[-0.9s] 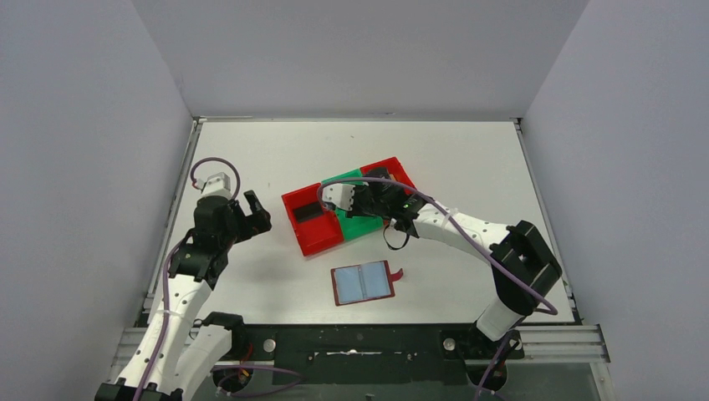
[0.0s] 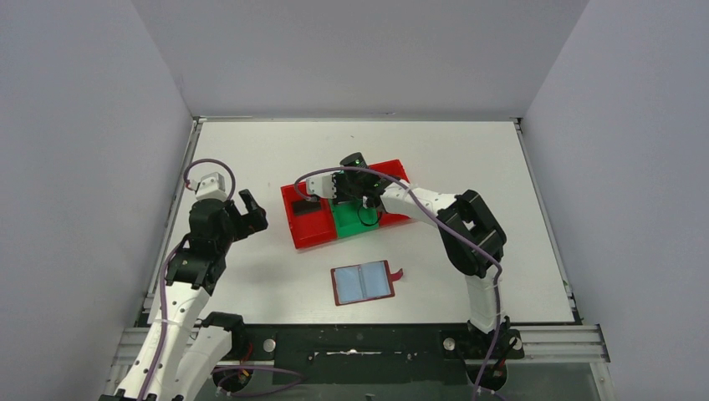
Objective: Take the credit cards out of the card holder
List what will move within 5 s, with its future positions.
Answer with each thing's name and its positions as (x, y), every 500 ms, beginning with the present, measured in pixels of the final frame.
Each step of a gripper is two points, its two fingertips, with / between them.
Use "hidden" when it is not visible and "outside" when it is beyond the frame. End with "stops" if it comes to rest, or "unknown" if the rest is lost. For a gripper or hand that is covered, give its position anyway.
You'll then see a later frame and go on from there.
black card: (307, 206) (306, 196) (306, 188) stops
right gripper: (338, 200)/(338, 191) (325, 195)/(324, 187) (304, 192)/(299, 187) (306, 192)/(301, 188) (328, 194)/(333, 186) (338, 202)/(344, 192) (332, 276)/(333, 263) (331, 285)/(331, 273) stops

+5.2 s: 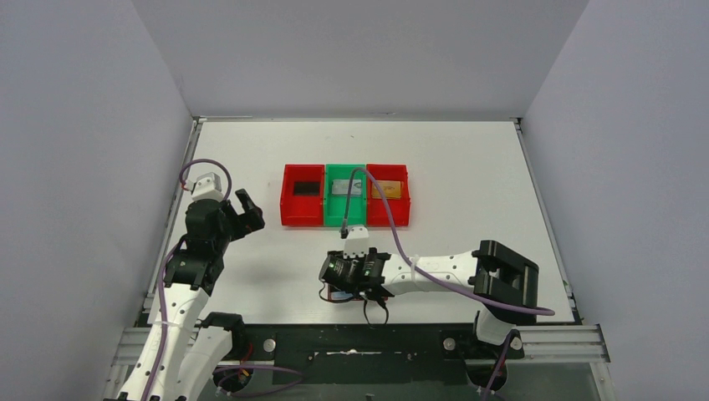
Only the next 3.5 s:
left gripper: (239, 189)/(225, 200) (239, 189)/(225, 200) (239, 189)/(225, 200) (240, 189)/(226, 200) (240, 189)/(226, 200) (239, 189)/(225, 200) (230, 189)/(217, 200) (216, 181)/(203, 193)
right gripper: (332, 287)/(331, 276) (334, 289)/(333, 278) (336, 288)/(334, 277) (338, 288)/(337, 277) (339, 287)/(338, 276) (338, 271)/(342, 255) (373, 251)/(381, 220) (432, 212)/(452, 177)

